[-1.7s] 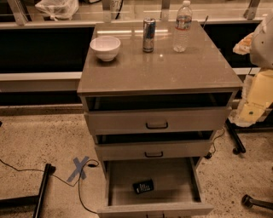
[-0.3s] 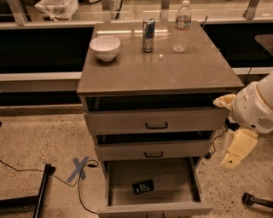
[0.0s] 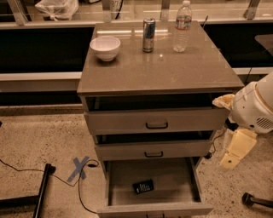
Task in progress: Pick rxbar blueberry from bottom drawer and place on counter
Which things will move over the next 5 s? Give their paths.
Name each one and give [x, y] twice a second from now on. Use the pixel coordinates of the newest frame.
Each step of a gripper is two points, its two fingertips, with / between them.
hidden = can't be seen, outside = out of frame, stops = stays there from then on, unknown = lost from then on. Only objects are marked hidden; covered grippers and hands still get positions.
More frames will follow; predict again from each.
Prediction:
robot gripper: [212, 102]/[221, 169] [191, 111]/[193, 169] [177, 117]/[177, 171] [167, 123]/[167, 173] [158, 128]/[157, 175] [164, 129]/[157, 173] [163, 131]/[157, 174] [160, 137]/[156, 180] [156, 150]/[154, 189] [155, 156]/[153, 195] [153, 158]/[152, 197]

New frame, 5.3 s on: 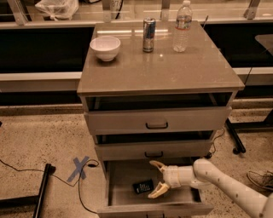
dark blue rxbar snack bar: [143, 186] [143, 186] [143, 186] [143, 186] [143, 186] [143, 186] [143, 186] [143, 186] [143, 185] [145, 187] [148, 196]
robot gripper: [150, 162]/[149, 197] [152, 163]/[150, 197] [154, 164]/[151, 197] [156, 161]/[152, 196] [154, 161]/[150, 196] [150, 161]/[148, 196] [148, 163]/[148, 196] [145, 168]/[147, 195] [142, 178]/[144, 189] [144, 181]/[146, 191] [147, 189]/[148, 199]

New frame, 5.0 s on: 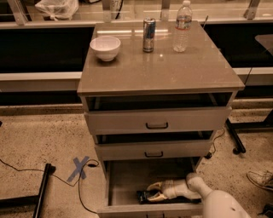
dark blue rxbar snack bar: [148, 196] [152, 195] [158, 192] [162, 189] [165, 186] [168, 172] [169, 165] [164, 153] [157, 133] [159, 95] [165, 78]
robot gripper: [147, 189]/[148, 199] [153, 188]/[153, 196] [160, 189]/[160, 192] [164, 186]/[164, 189] [168, 184]/[168, 187] [171, 170]/[171, 173] [172, 162]/[172, 166] [168, 149]/[168, 153] [163, 128]/[163, 132] [163, 89]/[163, 93] [168, 70]/[168, 74]

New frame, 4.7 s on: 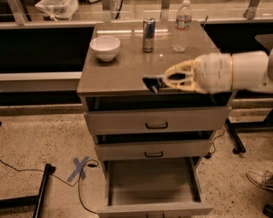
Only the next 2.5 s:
dark blue rxbar snack bar: [160, 83] [168, 75] [177, 68] [183, 63] [181, 63] [181, 74]
robot gripper: [163, 75]/[163, 80] [171, 67]/[171, 71] [178, 59]/[178, 63] [183, 54]/[183, 57] [181, 53]/[182, 57] [183, 46]/[177, 66]

